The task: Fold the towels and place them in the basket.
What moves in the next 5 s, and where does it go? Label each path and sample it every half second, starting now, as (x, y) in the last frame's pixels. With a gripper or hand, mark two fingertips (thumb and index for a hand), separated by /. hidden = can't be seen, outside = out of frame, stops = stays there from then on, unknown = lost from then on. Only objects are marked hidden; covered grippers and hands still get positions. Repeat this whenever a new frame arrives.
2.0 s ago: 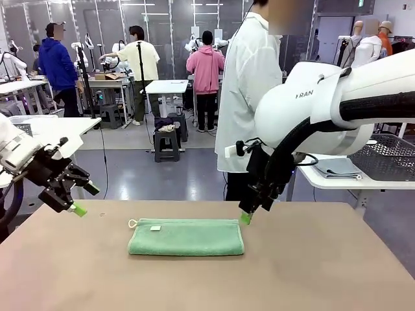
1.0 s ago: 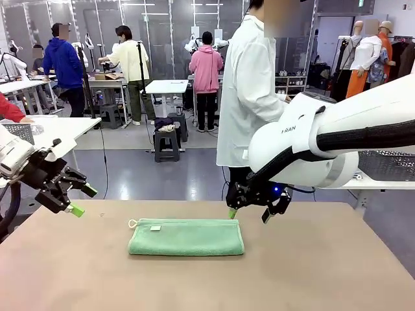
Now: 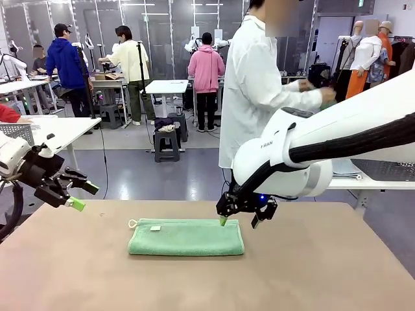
light green towel: (186, 237) (186, 237) (186, 237) (186, 237) (186, 237) (186, 237) (187, 237) (194, 238) (211, 239) (229, 239) (213, 238)
dark green towel: (322, 106) hidden hidden (293, 135) hidden hidden (299, 129) (299, 134) (296, 142) hidden hidden
hand on the right: (311, 85)/(314, 89) outside outside outside outside (298, 122)/(301, 125) (300, 116)/(303, 119) (304, 117)/(307, 119) outside outside outside
robot's right gripper: (252, 228)/(222, 224) (254, 234)/(226, 229) (251, 238)/(224, 233) (249, 239)/(224, 236) (245, 241)/(226, 238) (241, 243)/(231, 242) (237, 242)/(235, 242) (238, 242)/(237, 242) (272, 244)/(270, 244) (275, 223)/(274, 223) (231, 213)/(230, 213)

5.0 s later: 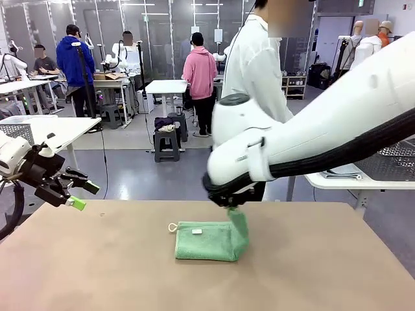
light green towel: (213, 238) (207, 237) (204, 240) stops
hand on the left: outside outside outside (355, 162)/(359, 168) (352, 158)/(359, 165) outside outside (279, 183)/(274, 189) outside outside outside
robot's right gripper: (231, 213)/(230, 213) (197, 223)/(196, 223) (188, 237)/(184, 237) (193, 236)/(175, 234) (215, 217)/(192, 212) (247, 219)/(219, 211) (247, 219)/(219, 211) (247, 219)/(219, 211) (247, 223)/(219, 216) (243, 239)/(216, 233) (238, 241)/(212, 236)

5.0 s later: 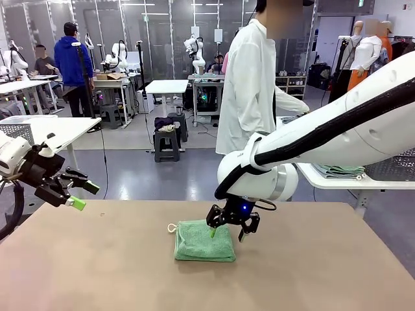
light green towel: (204, 240) (204, 240) (209, 238) (214, 237) (228, 235) (276, 228) (306, 223) stops
cream towel: (307, 118) (315, 106) (295, 116) (275, 125) (257, 135) (248, 144) (250, 149) (237, 154) (226, 157) (204, 176) (189, 194)
hand on the left: outside outside outside outside (260, 115)/(260, 121) (251, 119)/(252, 125) (241, 127)/(243, 133) (222, 142)/(223, 149) (202, 152)/(202, 158) (175, 161)/(175, 168) (160, 167)/(159, 173)
hand on the right: (305, 114)/(310, 115) (322, 93)/(326, 93) (299, 96)/(302, 98) (277, 99)/(278, 104) (257, 102)/(257, 110) (247, 109)/(249, 116) (240, 115)/(245, 120) (233, 117)/(238, 121) (226, 120)/(230, 124) (212, 145)/(216, 149) (213, 163)/(213, 169)
robot's right gripper: (238, 241)/(212, 236) (236, 242)/(212, 237) (229, 244)/(215, 241) (223, 243)/(222, 243) (243, 237)/(242, 236) (303, 228)/(301, 227) (323, 222)/(321, 222) (332, 223)/(319, 220) (346, 207)/(322, 203) (357, 183)/(326, 176) (369, 188)/(332, 184)

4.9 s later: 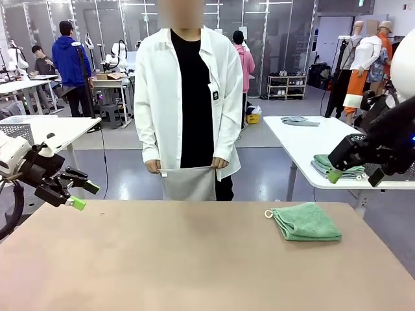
cream towel: (189, 192) (191, 200) (189, 183) (188, 166) (185, 191) (183, 259) (184, 266) (185, 263) stops
hand on the left: (159, 166)/(158, 172) (164, 170)/(164, 177) (157, 146)/(154, 154) (150, 122)/(145, 131) (147, 128)/(140, 137) (146, 191)/(141, 199) (145, 222)/(142, 228) (155, 210)/(154, 216) (193, 183)/(196, 186) outside outside
hand on the right: (213, 162)/(212, 168) (213, 167)/(215, 172) (224, 148)/(226, 155) (235, 129)/(237, 138) (244, 138)/(246, 149) (242, 199)/(245, 210) (237, 226)/(242, 233) (238, 215)/(245, 221) (246, 190)/(254, 195) outside outside
robot's left gripper: (84, 208)/(98, 192) (84, 208)/(98, 192) (84, 208)/(98, 192) (84, 208)/(98, 192) (84, 208)/(98, 192) (84, 208)/(98, 192) (84, 208)/(98, 192) (84, 208)/(98, 192) (89, 197)/(101, 178) (111, 217)/(119, 191) (95, 261)/(108, 230)
robot's right gripper: (369, 185)/(332, 181) (369, 188)/(332, 184) (369, 188)/(332, 184) (369, 188)/(332, 184) (369, 188)/(332, 184) (369, 188)/(332, 184) (369, 188)/(332, 184) (369, 188)/(332, 184) (332, 183)/(306, 193) (260, 211)/(258, 241) (242, 238)/(257, 273)

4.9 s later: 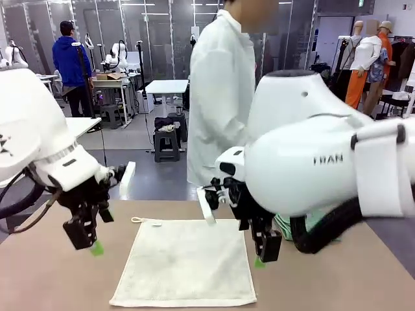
blue-gray towel: hidden hidden hidden hidden (297, 123) (294, 124) (296, 130) (298, 135) (301, 138) (304, 139) (308, 140)
hand on the left: outside outside outside outside outside (298, 116)/(296, 122) (302, 122)/(300, 127) (305, 129)/(303, 133) (306, 133)/(303, 137) (304, 135)/(300, 140) (302, 137)/(297, 143)
hand on the right: outside outside outside outside (290, 115)/(296, 116) (291, 103)/(296, 102) outside outside outside outside outside
robot's left gripper: (99, 253)/(111, 223) (89, 268)/(105, 235) (90, 268)/(106, 235) (112, 285)/(123, 251) (117, 306)/(128, 273) outside/(129, 281) outside/(128, 280) outside/(127, 282) outside/(125, 287) outside/(124, 289) outside/(123, 290)
robot's right gripper: (243, 233)/(256, 268) (241, 242)/(257, 278) (241, 242)/(257, 278) (244, 258)/(249, 295) (240, 274)/(239, 310) (247, 282)/outside (247, 283)/outside (249, 281)/outside (246, 283)/outside (246, 285)/outside (245, 289)/outside

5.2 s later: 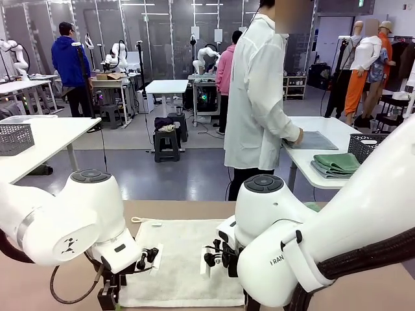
cream towel: (185, 263) (186, 263) (186, 263) (186, 262) (186, 262) (186, 262) (187, 252) (187, 246) (188, 242) (189, 240) (189, 238)
blue-gray towel: (309, 140) (312, 140) (314, 140) (315, 141) (315, 139) (312, 138) (306, 135) (302, 130) (306, 118) hidden hidden
hand on the left: (302, 137)/(296, 144) (320, 134)/(316, 141) (334, 134)/(332, 139) (329, 141)/(333, 146) (296, 132)/(292, 139) (279, 144)/(276, 150) outside outside outside outside outside
hand on the right: outside outside outside outside (300, 129)/(303, 132) (296, 128)/(300, 130) (290, 125)/(293, 128) (295, 117)/(299, 119) (306, 110)/(310, 112) outside outside
robot's left gripper: outside/(123, 287) (116, 310)/(121, 293) (120, 300)/(120, 299) (120, 299)/(120, 298) (120, 299)/(120, 298) (121, 297)/(121, 295) (128, 265)/(128, 264) (135, 238)/(135, 237) (137, 227)/(137, 226) (143, 224)/(143, 223) (141, 223)/(141, 223)
robot's right gripper: (246, 289)/outside (247, 292)/outside (248, 296)/(248, 304) (249, 299)/(250, 302) (249, 298)/(249, 300) (248, 296)/(249, 298) (245, 264)/(245, 266) (237, 236)/(237, 237) (237, 226)/(237, 228) (238, 225)/(238, 226) (242, 226)/(242, 227)

